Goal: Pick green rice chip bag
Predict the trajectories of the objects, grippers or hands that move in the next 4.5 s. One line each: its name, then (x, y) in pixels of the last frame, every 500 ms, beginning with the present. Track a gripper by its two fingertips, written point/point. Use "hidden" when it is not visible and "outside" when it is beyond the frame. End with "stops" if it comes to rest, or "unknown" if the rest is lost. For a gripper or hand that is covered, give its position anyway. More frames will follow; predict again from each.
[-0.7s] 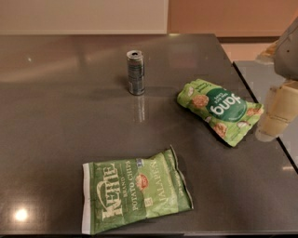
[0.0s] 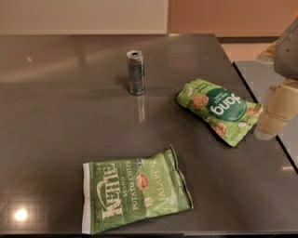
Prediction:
green rice chip bag: (221, 111) (221, 111) (221, 111) (221, 111) (221, 111) (220, 109) (219, 108) (219, 105) (218, 98) (217, 93)
robot gripper: (262, 137)/(258, 59) (248, 123)/(251, 72) (233, 109)/(244, 85) (228, 113)/(241, 91) (222, 117)/(237, 98) (221, 116)/(232, 103) (220, 116)/(227, 109) (219, 111)/(224, 108) (221, 97)/(224, 95) (222, 88)/(225, 87)

